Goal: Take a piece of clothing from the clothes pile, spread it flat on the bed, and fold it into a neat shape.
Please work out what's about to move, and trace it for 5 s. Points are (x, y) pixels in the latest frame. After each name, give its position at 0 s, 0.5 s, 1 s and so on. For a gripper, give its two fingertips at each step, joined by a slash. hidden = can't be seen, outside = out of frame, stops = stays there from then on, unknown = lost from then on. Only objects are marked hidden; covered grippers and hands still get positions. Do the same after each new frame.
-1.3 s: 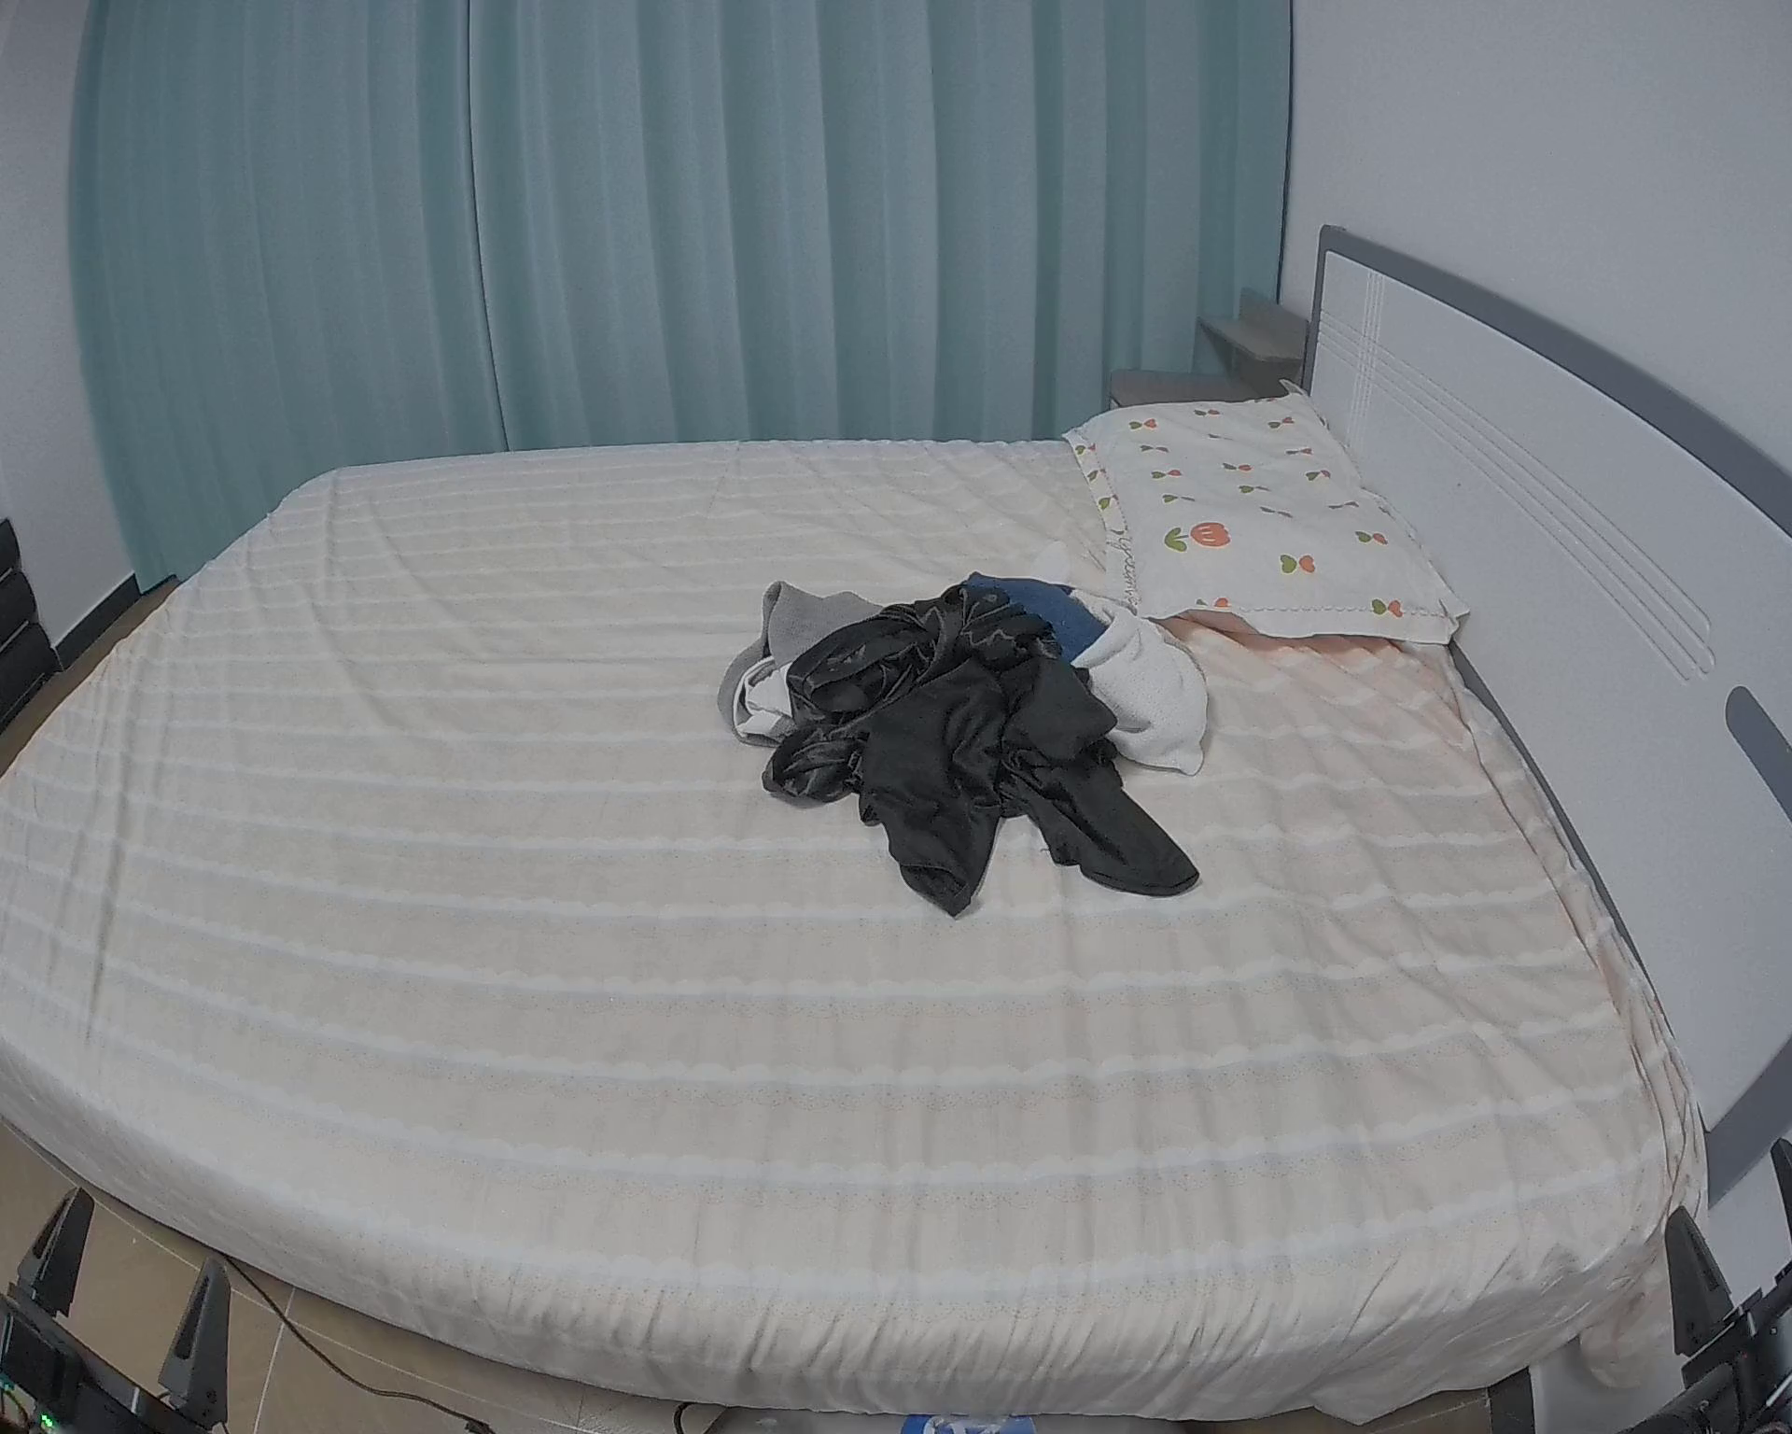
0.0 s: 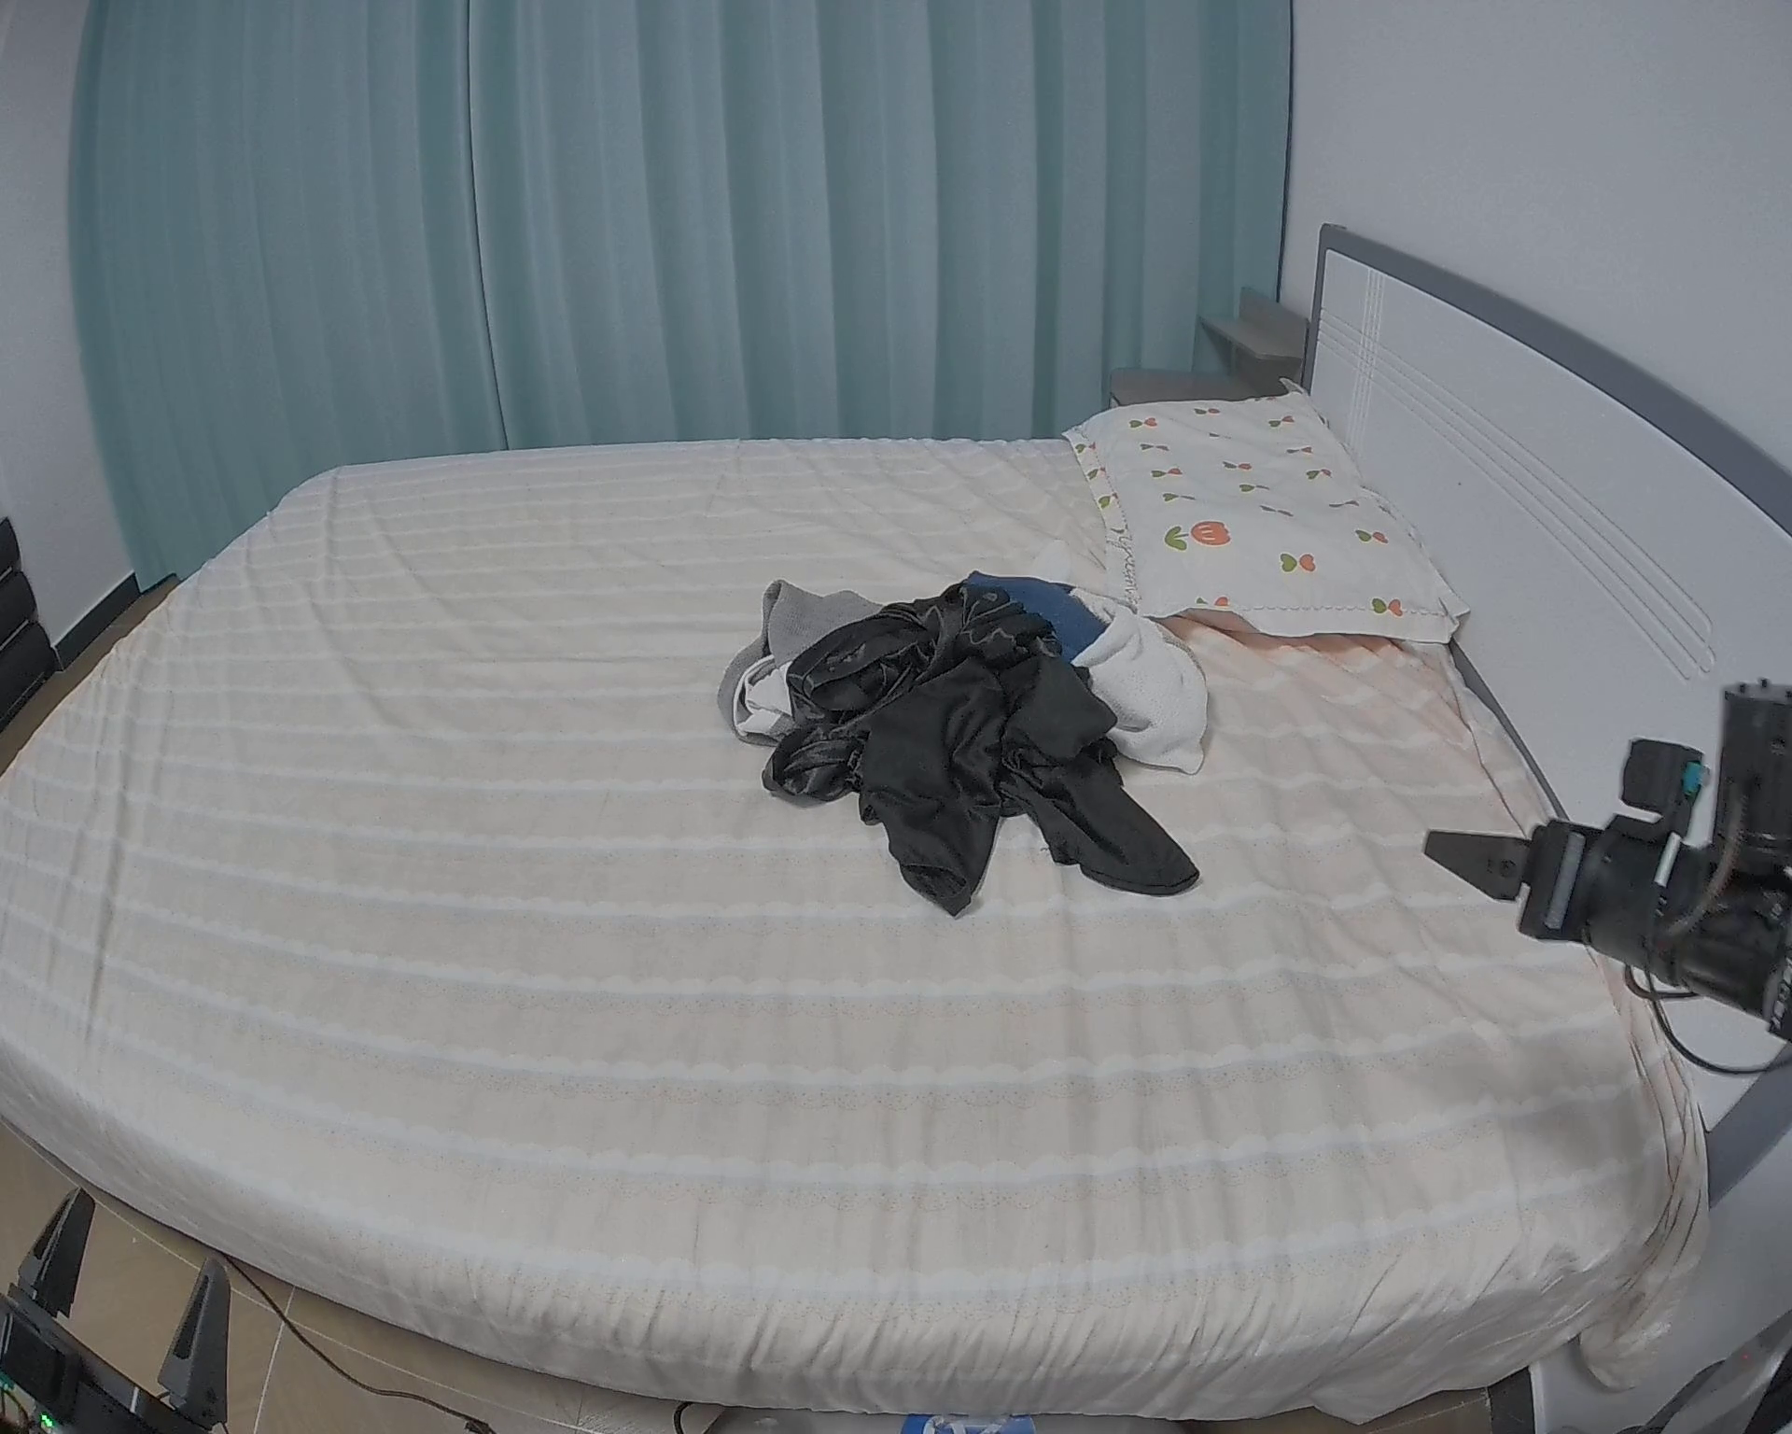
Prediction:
black t-shirt: (991, 776) (991, 776) (991, 776) (991, 776) (989, 776) (986, 776) (991, 781) (1007, 785) (1029, 786) (1050, 800) (1068, 839)
robot's left gripper: (87, 1193)/(212, 1261) (86, 1193)/(210, 1260) (86, 1193)/(211, 1261) (86, 1193)/(211, 1261) (86, 1193)/(211, 1261) (86, 1193)/(211, 1261) (86, 1192)/(212, 1262) (83, 1182)/(212, 1262) (64, 964)/(178, 1067) (395, 891)/(546, 956) (795, 921)/(963, 969)
robot's right gripper: (1412, 810)/(1519, 833) (1200, 712)/(1306, 756) (1130, 778)/(1229, 818) (1121, 813)/(1216, 850) (1134, 836)/(1141, 839) (1109, 826)/(1114, 829) (1123, 878)/(1128, 880) (1176, 846)/(1181, 849) (1224, 700)/(1229, 703) (1257, 671)/(1261, 674) (1246, 770)/(1250, 772)

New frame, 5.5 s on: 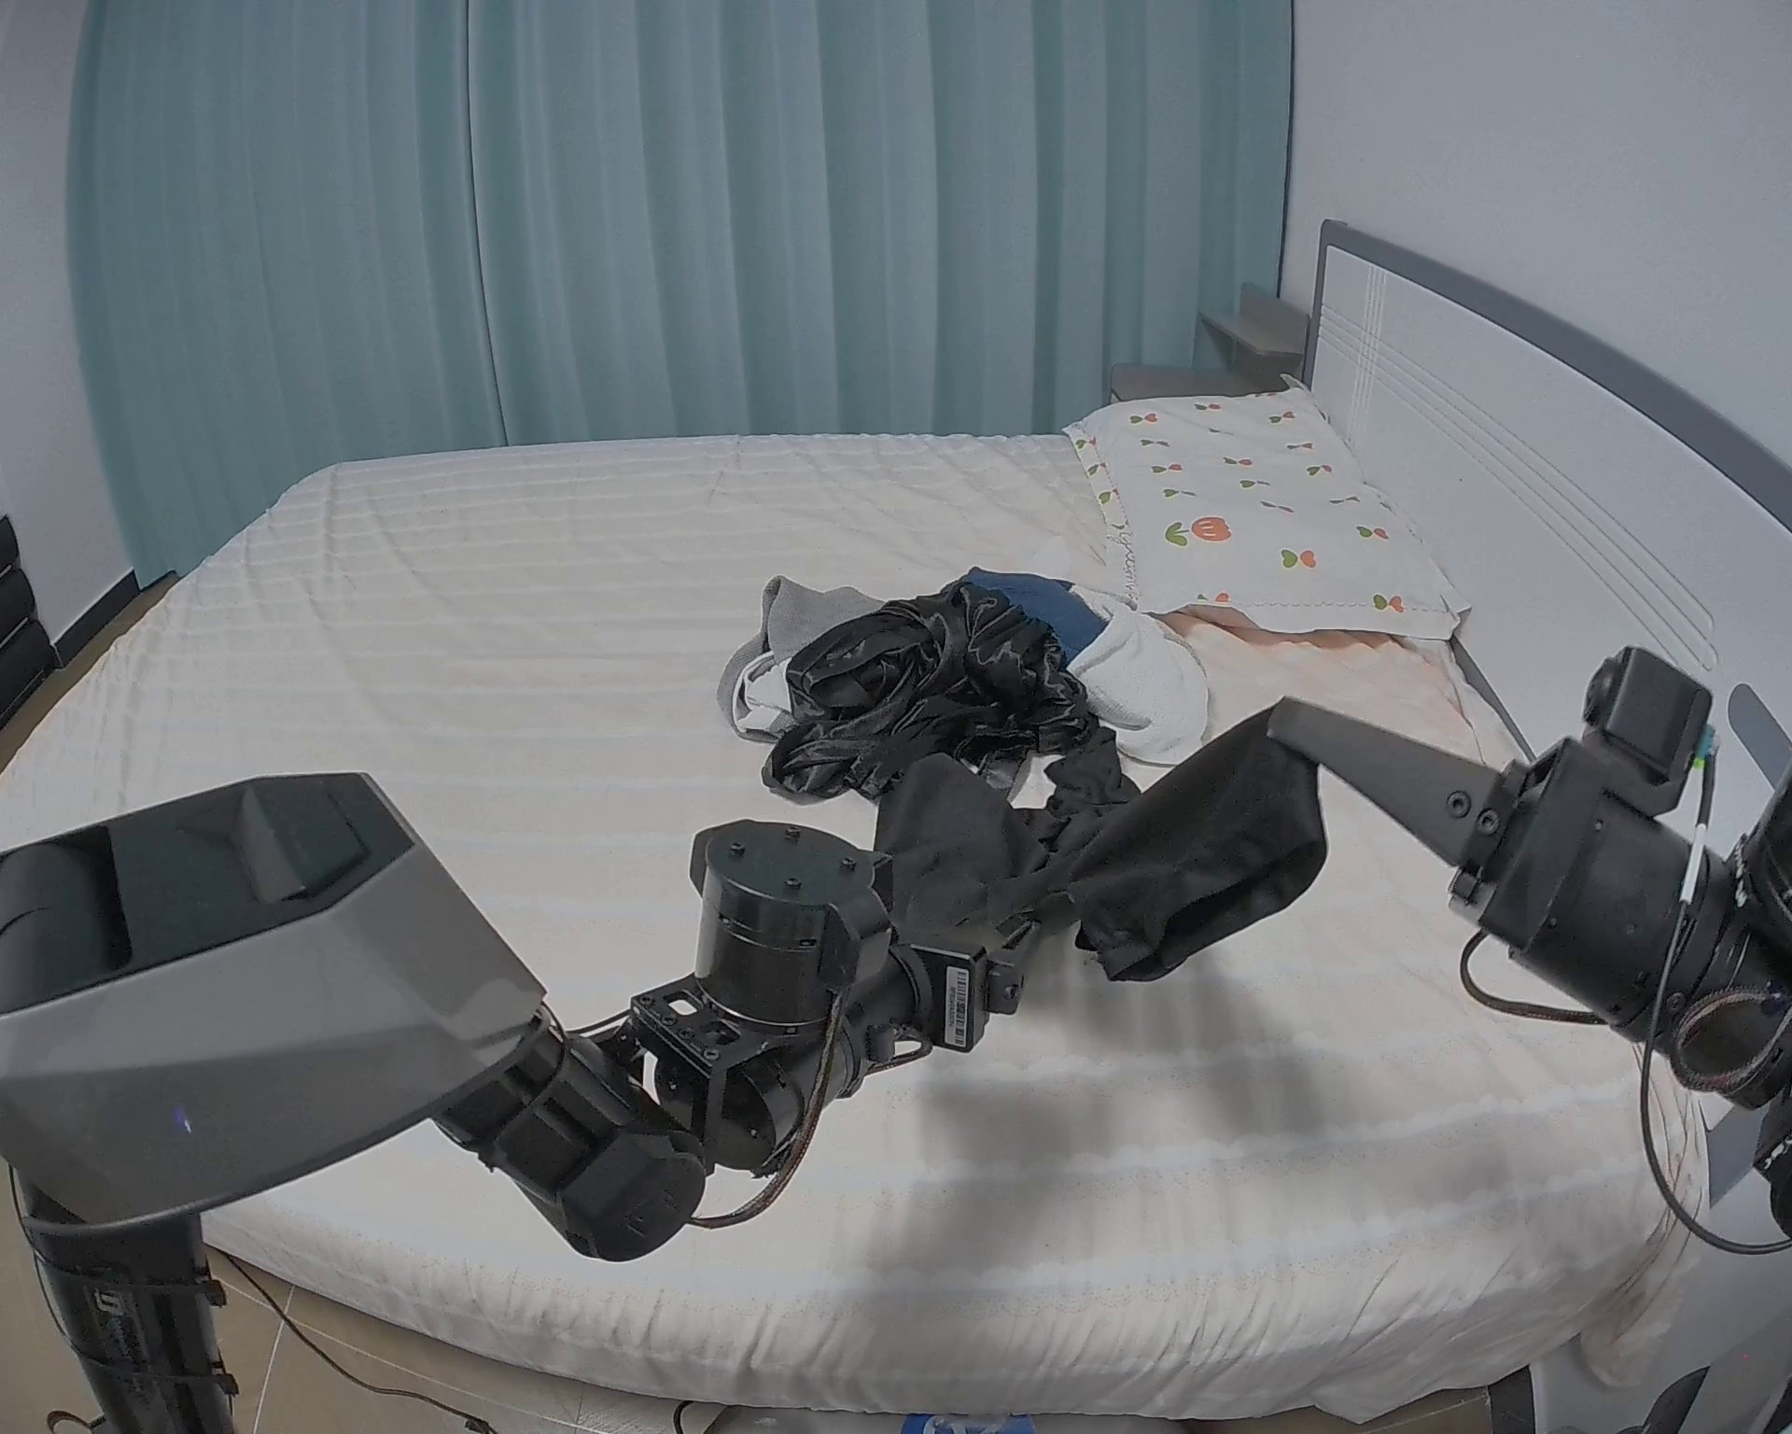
black t-shirt: (1089, 852) (1196, 807) (1185, 837) (1174, 867) (1148, 894) (1062, 912) (1010, 933) (981, 957) (963, 970) (963, 962) (963, 950)
robot's left gripper: (867, 896)/(1024, 921) (818, 887)/(962, 890) (795, 886)/(917, 873) (876, 928)/(882, 927) (800, 860)/(808, 858) (641, 837)/(647, 832) (699, 897)/(705, 892) (704, 922)/(711, 916) stops
robot's right gripper: (1315, 669)/(1316, 673) (1437, 451)/(1436, 458) (1446, 444)/(1445, 451) (1380, 507)/(1381, 513) (1371, 537)/(1373, 542) (1328, 463)/(1330, 468) (1187, 750)/(1191, 754) (1180, 793)/(1184, 796) stops

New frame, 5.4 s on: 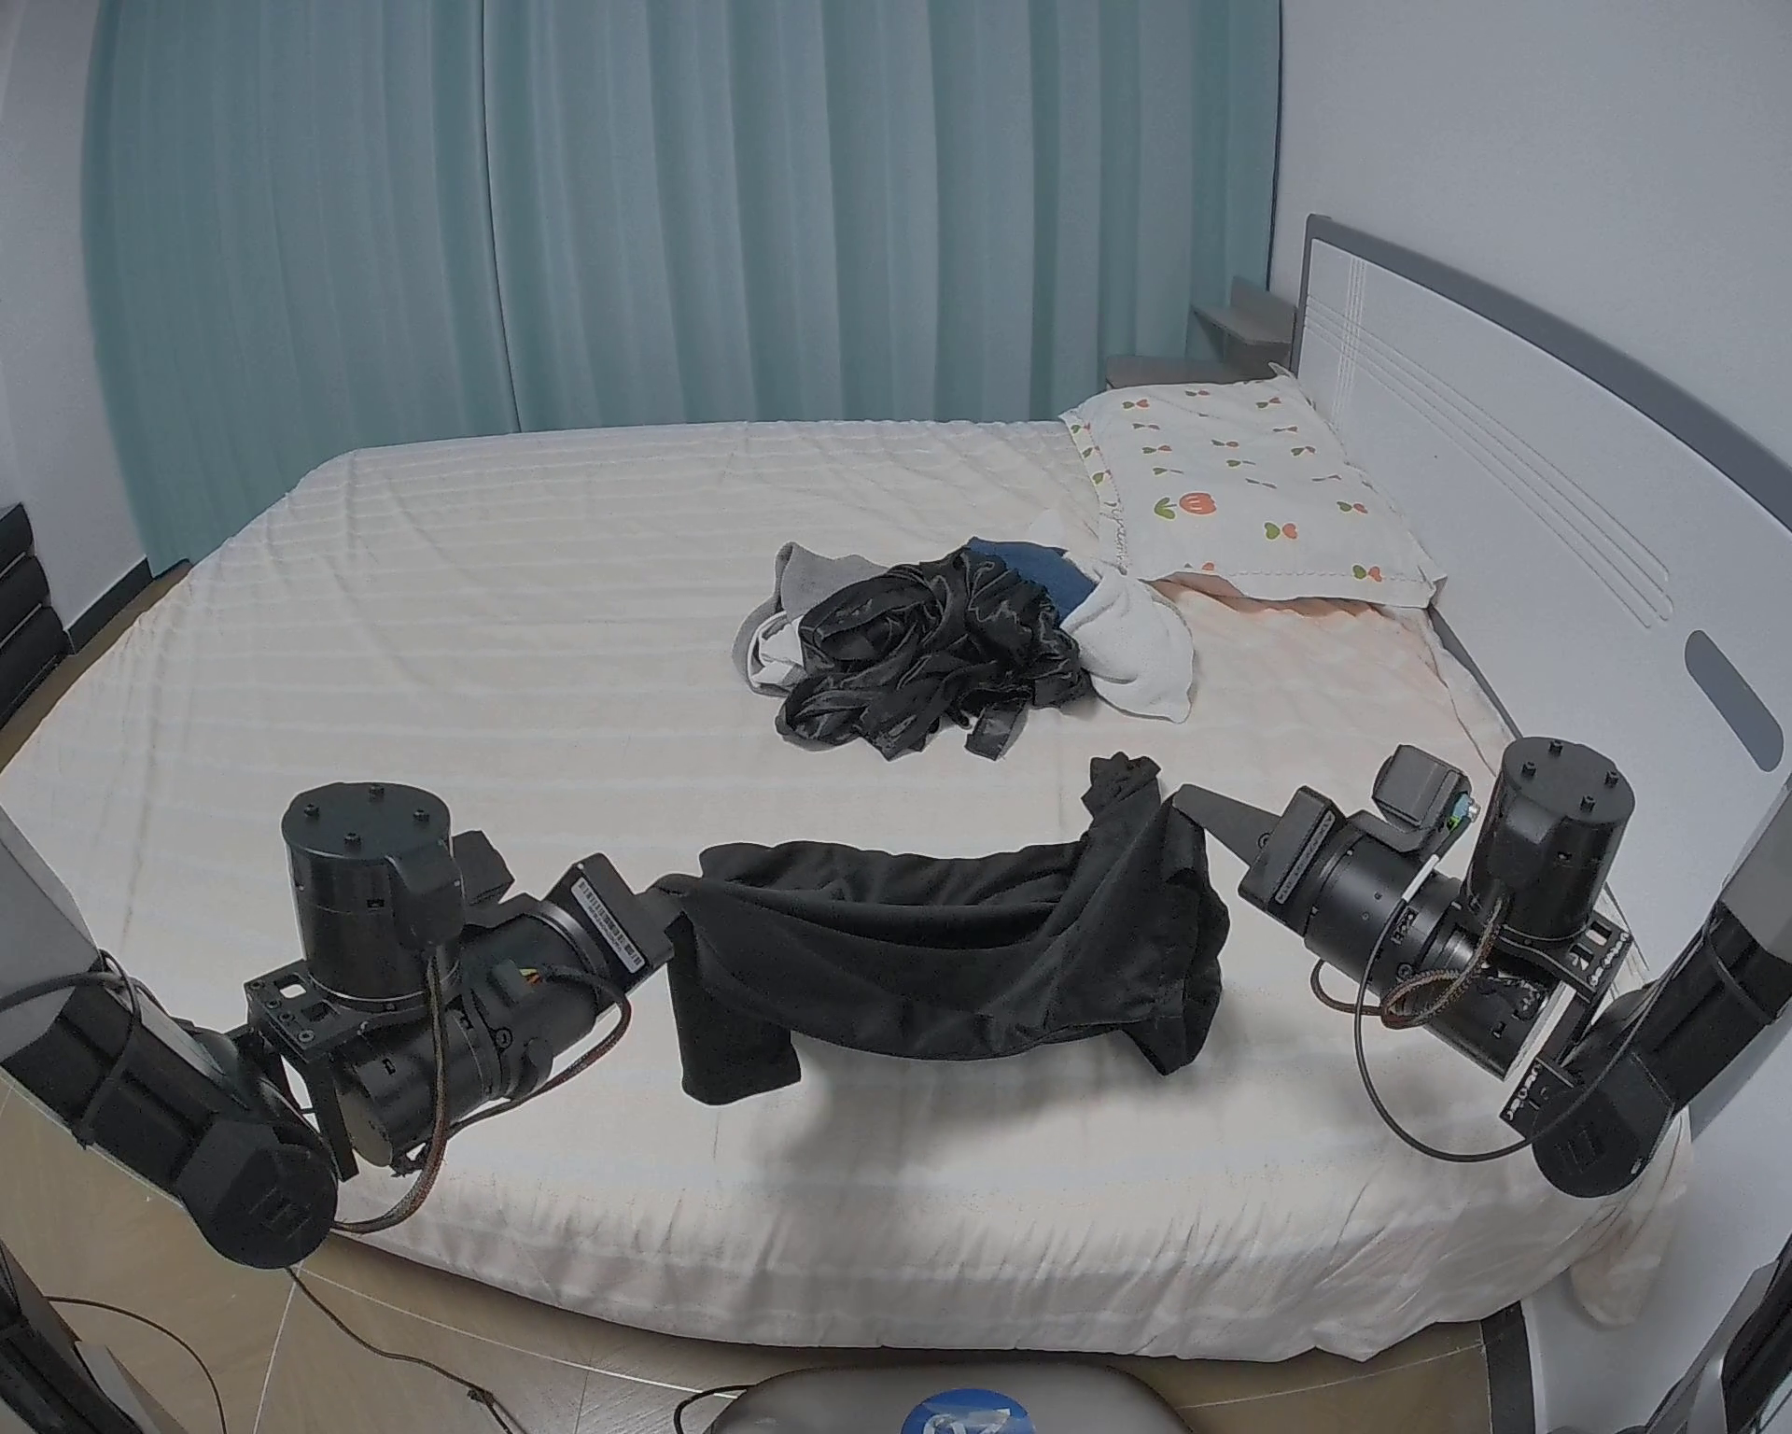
black t-shirt: (963, 941) (969, 947) (976, 948) (984, 949) (982, 948) (978, 947) (981, 957) (984, 967) (1029, 925) (1082, 791) (1087, 735)
robot's left gripper: (678, 893)/(684, 887) (661, 874)/(666, 869) (653, 867)/(658, 861) (646, 863)/(652, 858) (629, 850)/(634, 844) (620, 845)/(625, 839) (618, 865)/(624, 859) (622, 903)/(627, 897) (602, 878)/(608, 872) (546, 584)/(552, 575) (632, 586)/(638, 578)
robot's right gripper: (1192, 783)/(1196, 787) (1197, 775)/(1201, 779) (1200, 766)/(1204, 770) (1201, 753)/(1205, 757) (1205, 732)/(1209, 736) (1206, 727)/(1210, 731) (1219, 721)/(1223, 725) (1270, 777)/(1274, 781) (1450, 691)/(1451, 696) (1707, 143)/(1706, 152) (1501, 179)/(1503, 186)

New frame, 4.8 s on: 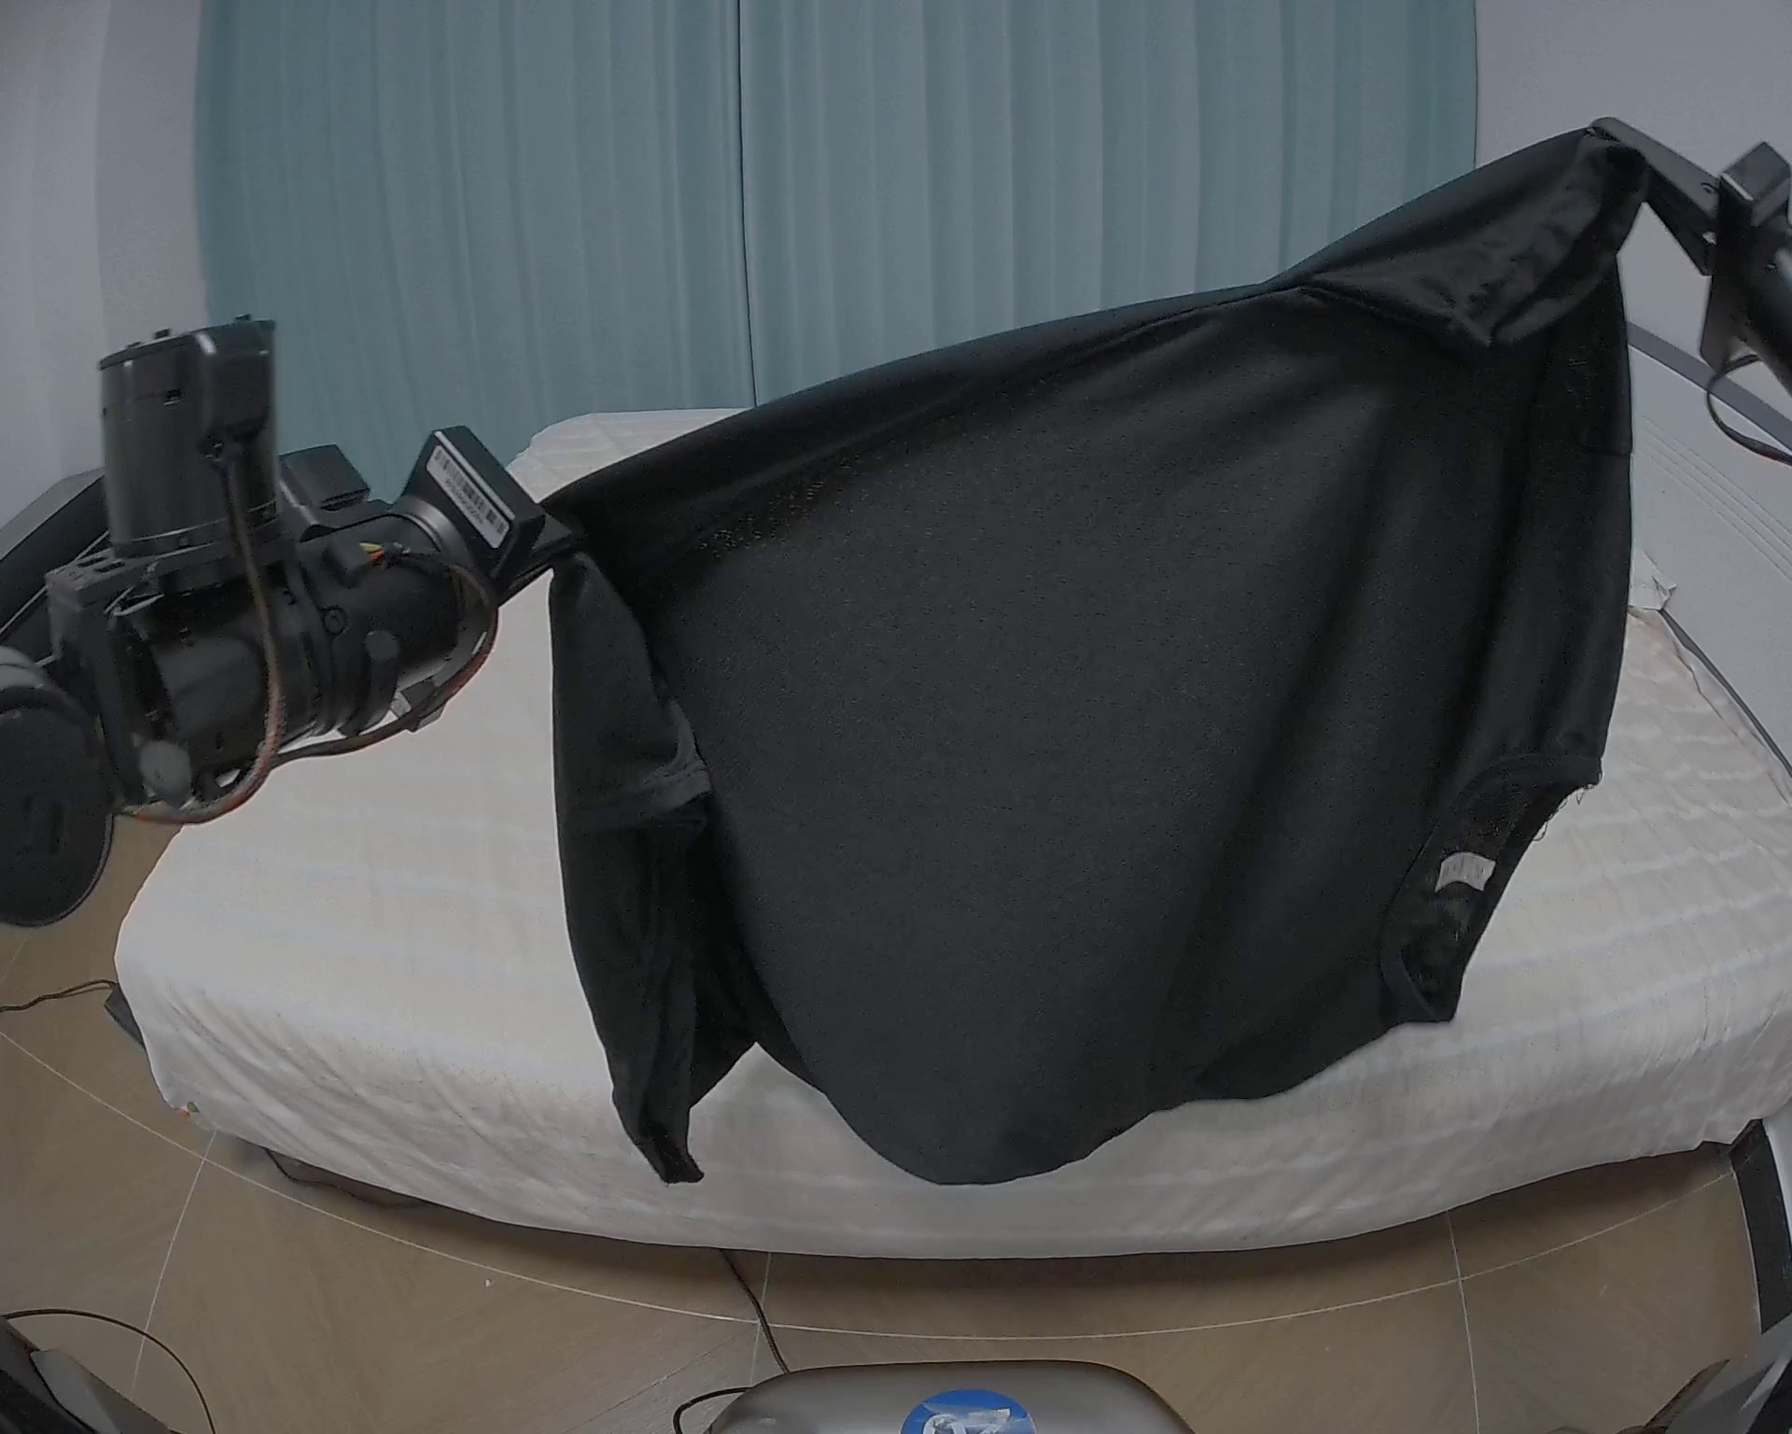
black t-shirt: (1106, 686) (1059, 808) (941, 1033) (941, 1042) (941, 1033) (943, 1021) (944, 1022) (946, 1027) (946, 1028) (958, 1014) (977, 1007)
robot's left gripper: (578, 543)/(584, 534) (689, 642)/(694, 635) (727, 727)/(731, 722) (728, 765)/(738, 752) (634, 789)/(715, 709) (564, 756)/(661, 705) (590, 829)/(688, 788) (574, 856)/(652, 771) (551, 932)/(619, 835) (557, 997)/(631, 901) (582, 1020)/(658, 929)
robot's right gripper: (1579, 131)/(1581, 140) (1434, 226)/(1437, 233) (1343, 413)/(1346, 417) (1266, 601)/(1295, 631) (1215, 673)/(1286, 739) (1211, 732)/(1285, 794) (1206, 798)/(1282, 854) (1193, 835)/(1270, 888) (1193, 894)/(1211, 905) (1266, 807)/(1271, 810) (1305, 720)/(1310, 724)

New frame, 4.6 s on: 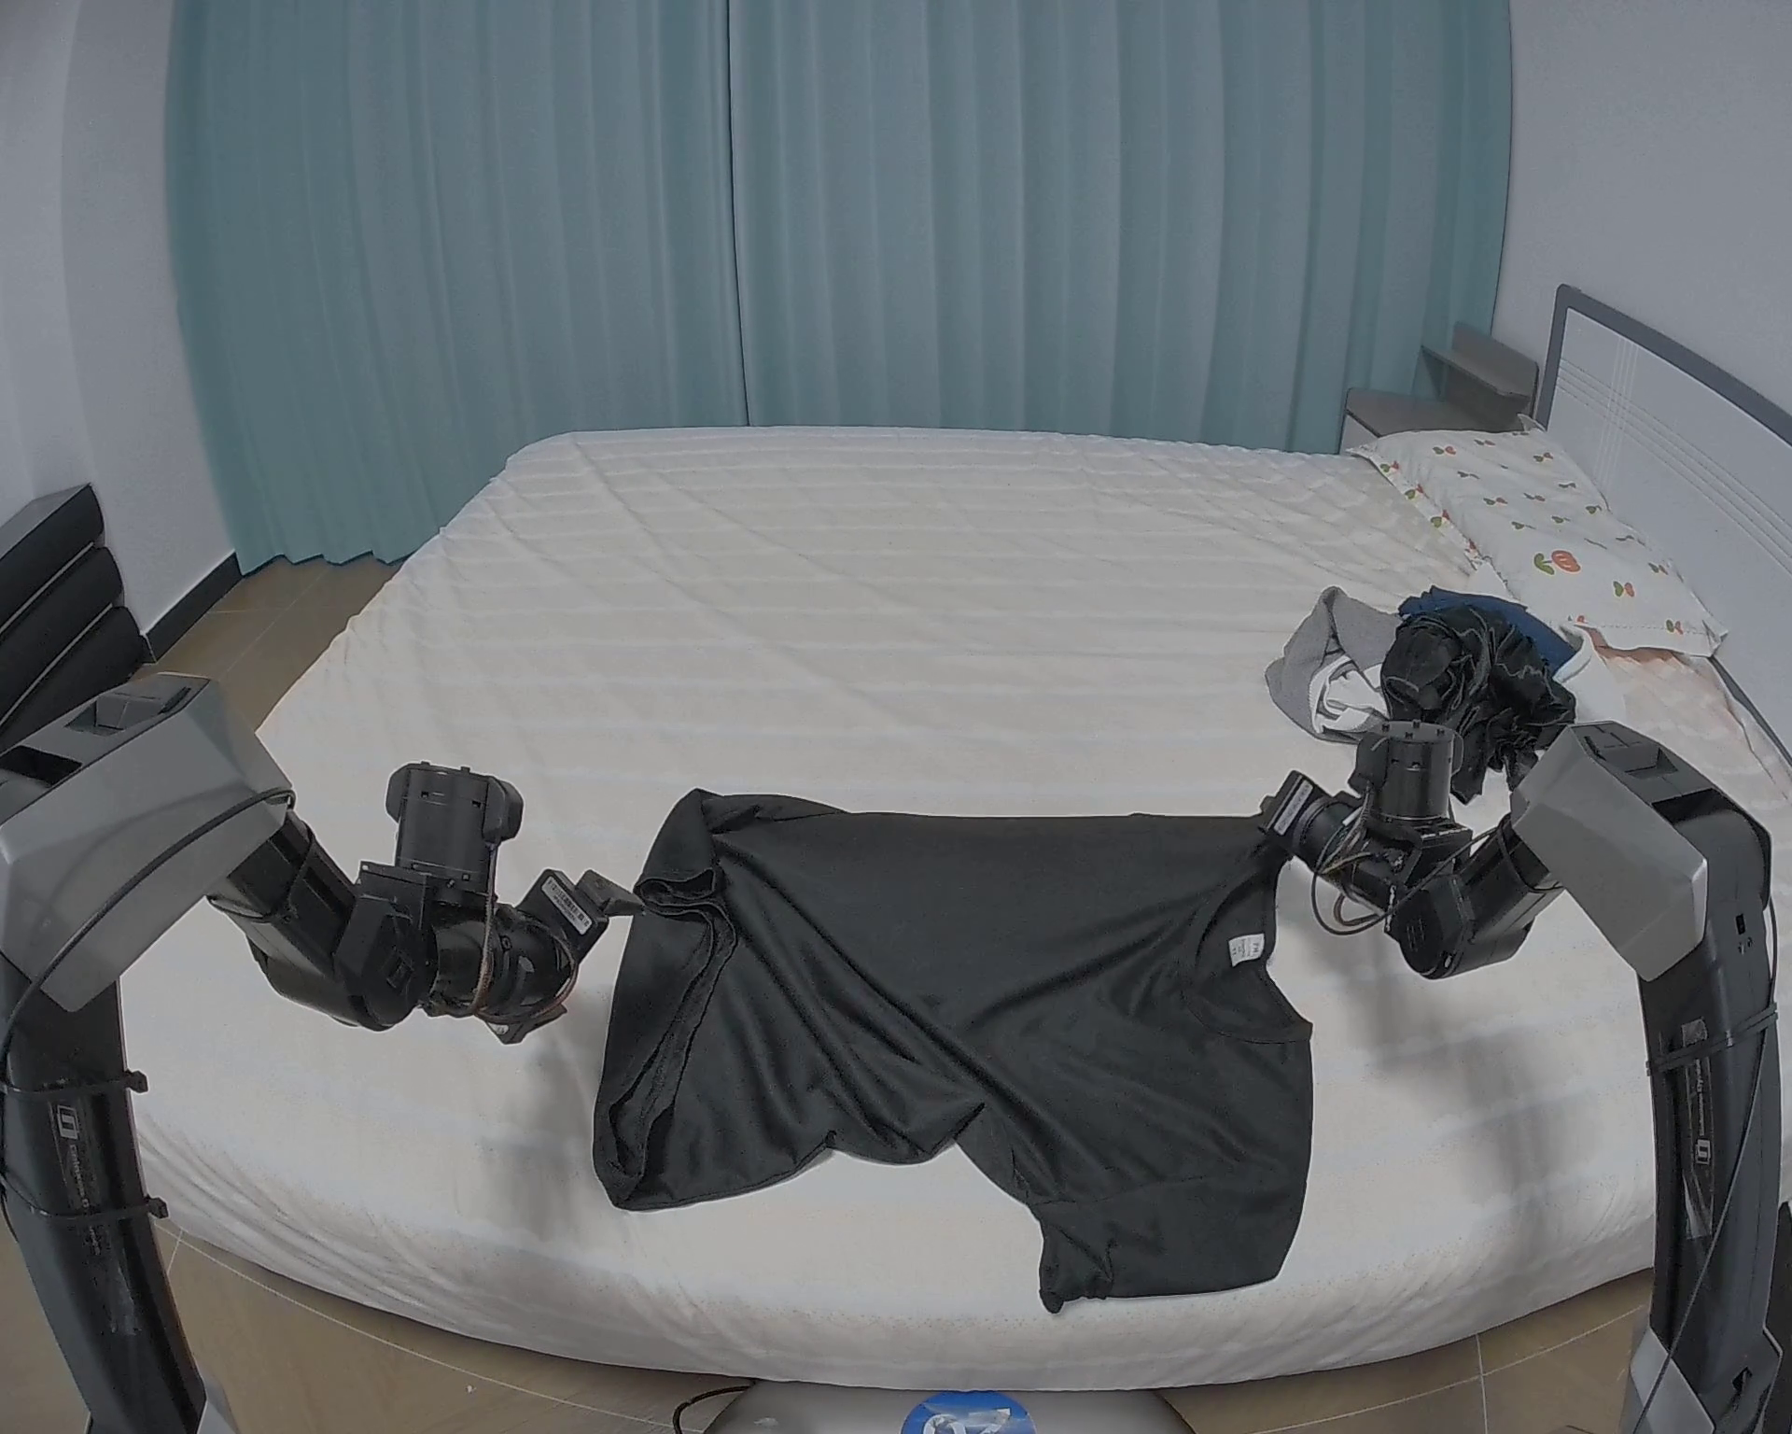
black t-shirt: (960, 1011) (981, 1006) (1001, 1000) (1013, 998) (1012, 1001) (1011, 1003) (1013, 1004) (1015, 1005) (1019, 1006) (1029, 1011) (1040, 1015)
robot's left gripper: (563, 1005)/(638, 911) (583, 1027)/(660, 935) (584, 1050)/(662, 960) (583, 1058)/(661, 969) (581, 1071)/(659, 980) (583, 1084)/(661, 993) (584, 1089)/(662, 999) (584, 1091)/(662, 1001) (582, 1113)/(668, 1031) (605, 1137)/(701, 1061) (616, 1140)/(725, 1080)
robot's right gripper: (1280, 783)/(1285, 786) (1310, 714)/(1314, 718) (1342, 691)/(1347, 696) (1311, 709)/(1365, 755) (1289, 810)/(1364, 861) (1305, 973)/(1381, 1020) (1261, 1044)/(1342, 1082) (1296, 1090)/(1319, 1098) (1378, 1124)/(1382, 1125) (1421, 1128)/(1425, 1129) (1419, 1134)/(1424, 1134)

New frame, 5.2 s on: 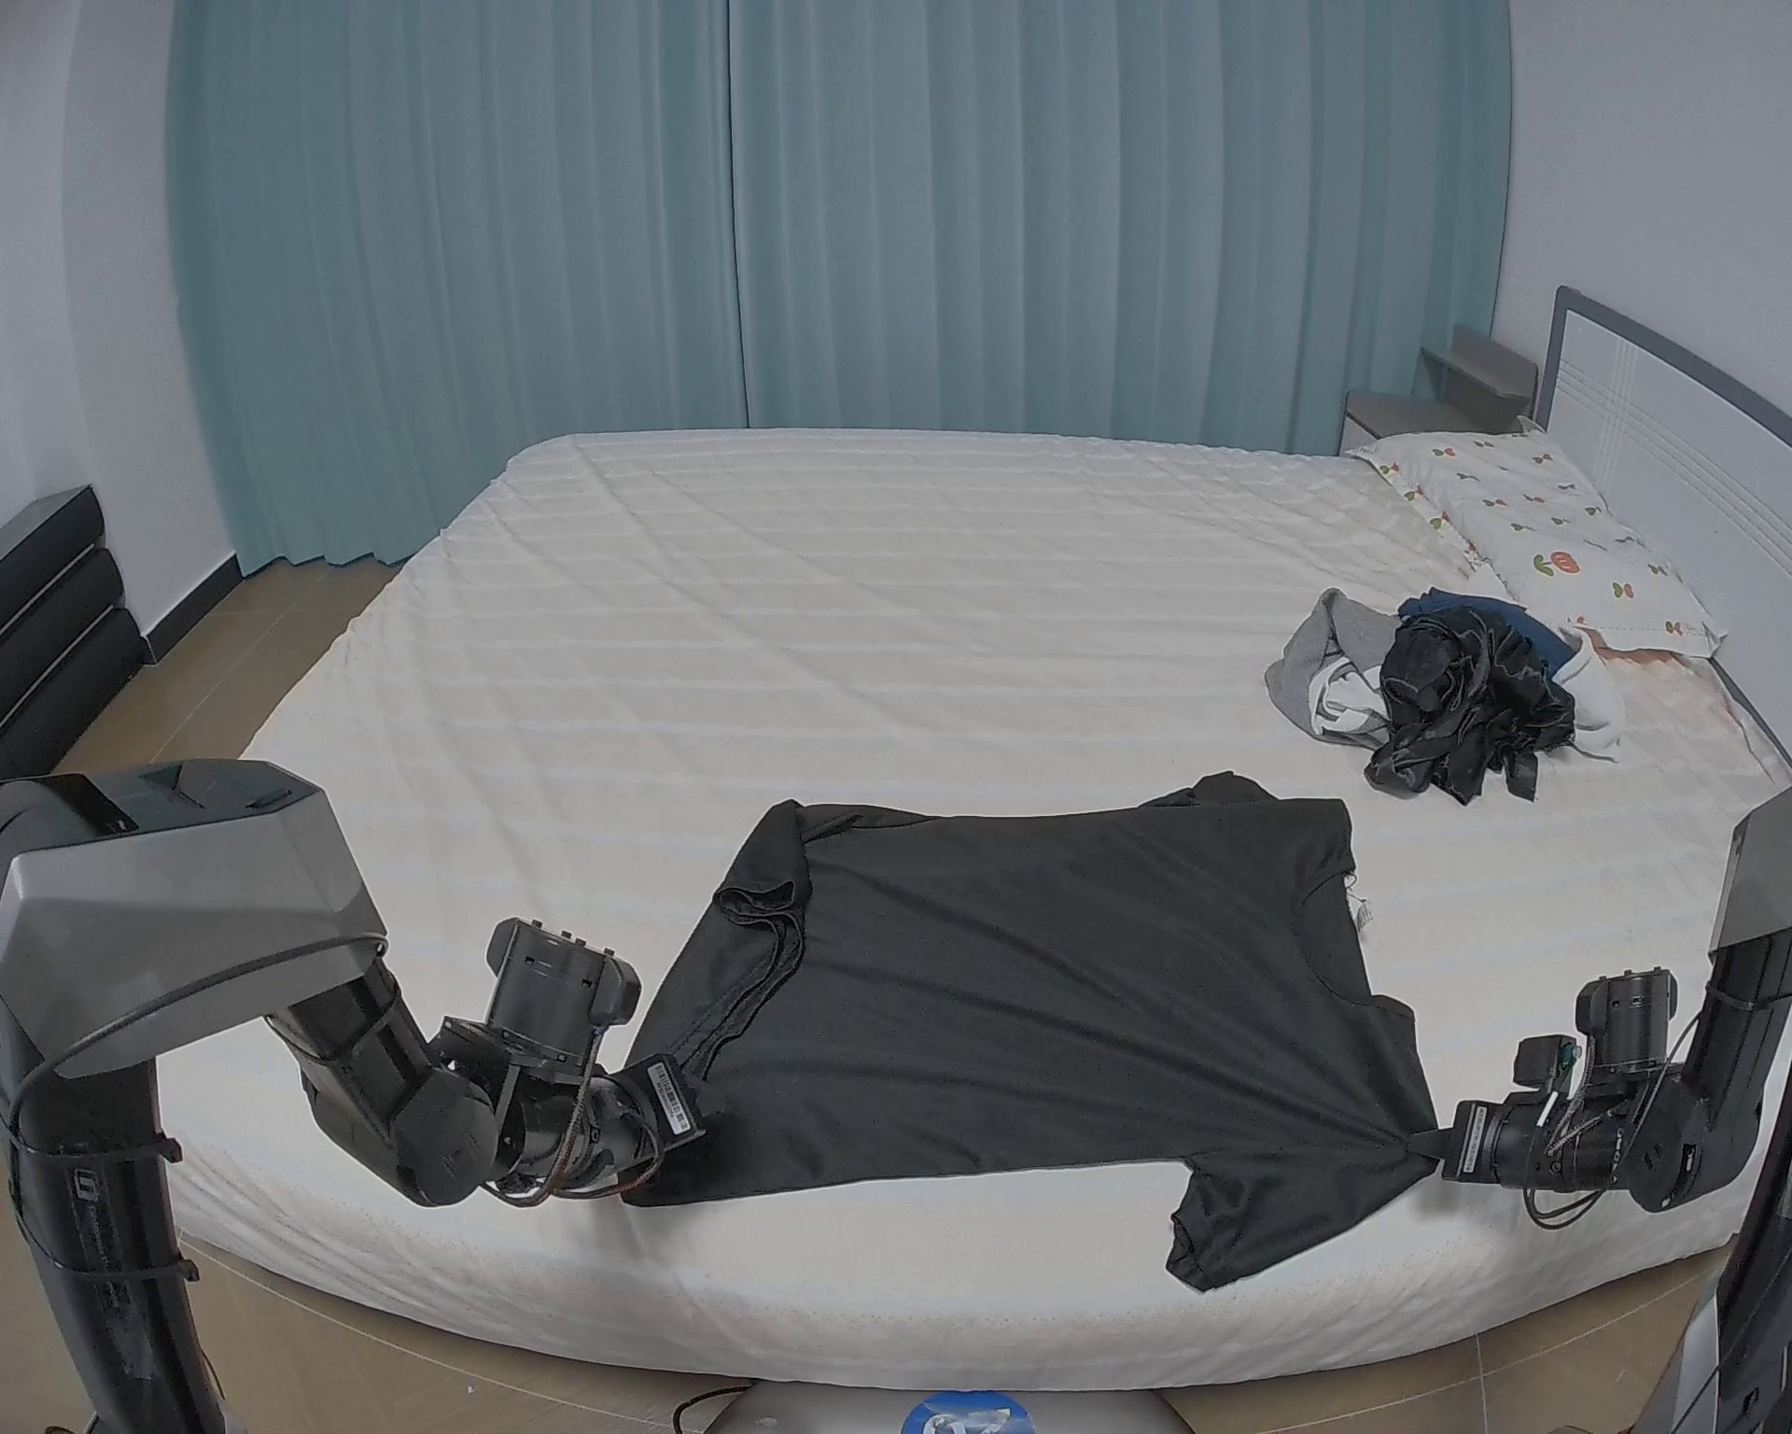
black t-shirt: (1044, 1017) (1044, 1030) (1044, 1042) (1040, 1050) (1036, 1053) (1028, 1055) (1007, 1058) (1002, 1059) (1005, 1086) stops
robot's left gripper: (638, 1136)/(700, 1110) (607, 1173)/(616, 1171) (557, 1201)/(566, 1200) (532, 1210)/(642, 1187) (543, 1147)/(656, 1084) (587, 1091)/(681, 997) (600, 1078)/(688, 977) (604, 1051)/(684, 944) (607, 1026)/(686, 922) (638, 962)/(727, 875) (663, 948)/(782, 915)
robot's right gripper: (1417, 1134)/(1422, 1134) (1431, 1131)/(1435, 1132) (1449, 1149)/(1453, 1150) (1420, 1132)/(1457, 1137) (1426, 962)/(1473, 1031) (1415, 948)/(1454, 1030) (1410, 953)/(1449, 1035) (1402, 957)/(1442, 1038) stops

